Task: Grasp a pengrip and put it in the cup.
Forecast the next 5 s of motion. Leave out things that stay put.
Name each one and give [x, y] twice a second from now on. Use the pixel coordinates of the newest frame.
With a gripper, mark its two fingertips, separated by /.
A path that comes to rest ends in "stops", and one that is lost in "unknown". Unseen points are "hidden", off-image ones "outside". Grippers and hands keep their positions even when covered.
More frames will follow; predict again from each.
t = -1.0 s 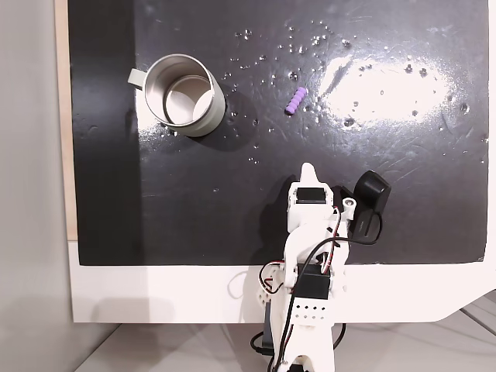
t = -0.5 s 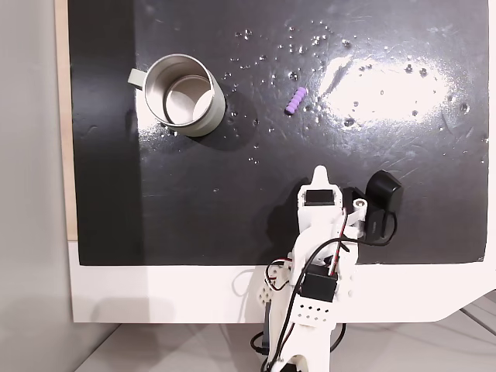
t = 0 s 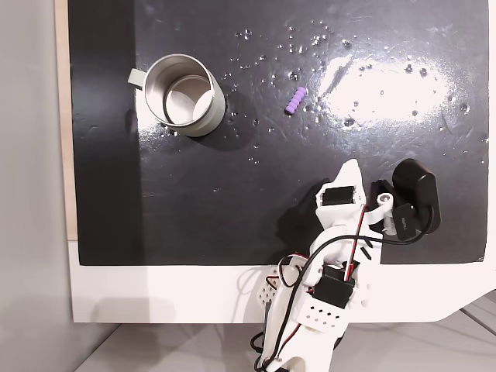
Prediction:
gripper: [360, 169]/[360, 169] [380, 117]/[380, 117] [361, 90]/[361, 90] [329, 98]/[310, 78] [310, 92]/[286, 80] [305, 103]/[287, 95] [309, 106]/[309, 106] [301, 75]/[301, 75] [235, 80]/[234, 80] [191, 92]/[191, 92] [179, 92]/[152, 69]

